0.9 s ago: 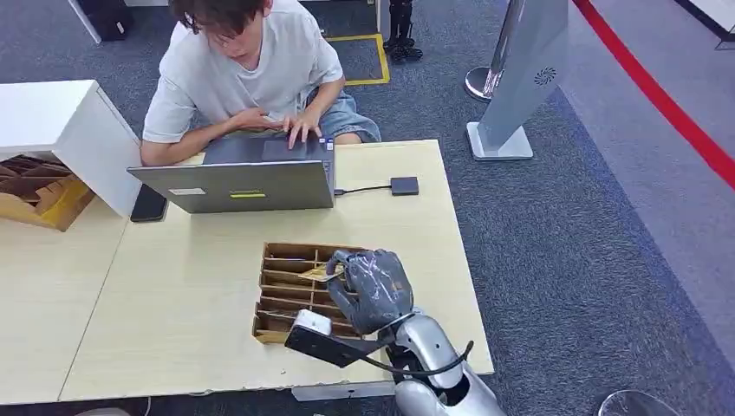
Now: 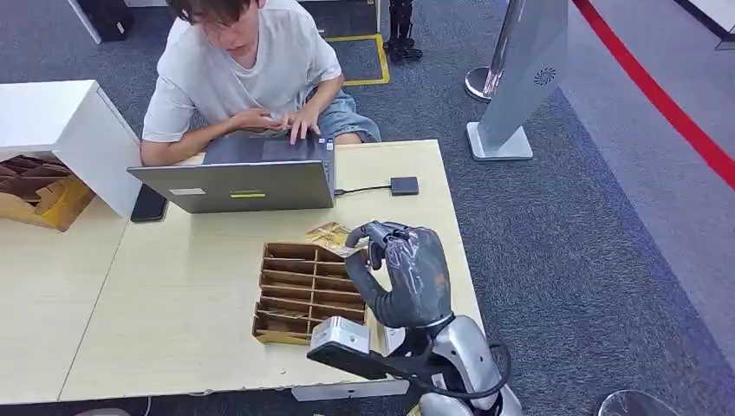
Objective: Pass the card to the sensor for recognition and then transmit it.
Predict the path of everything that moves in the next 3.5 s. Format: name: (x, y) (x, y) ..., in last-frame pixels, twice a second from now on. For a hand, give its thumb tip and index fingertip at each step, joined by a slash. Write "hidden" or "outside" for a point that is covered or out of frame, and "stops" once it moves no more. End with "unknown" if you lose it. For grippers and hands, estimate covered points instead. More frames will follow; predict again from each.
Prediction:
yellow printed card: (335, 239) (351, 218) (360, 206) (364, 203) (340, 164) (300, 108) hidden hidden
gray robot hand: (351, 256)/(349, 244) (368, 237)/(365, 225) (374, 221)/(372, 211) (370, 224)/(372, 193) (357, 240)/(371, 168) (348, 248)/(374, 163) (350, 258)/(379, 164) (353, 267)/(385, 165)
human hand on the right: (284, 126)/(292, 144) (353, 101)/(359, 148) (394, 168)/(381, 186) (374, 189)/(387, 195) (340, 161)/(350, 164) (295, 113)/(299, 119) (288, 116)/(291, 127) (280, 120)/(284, 136)

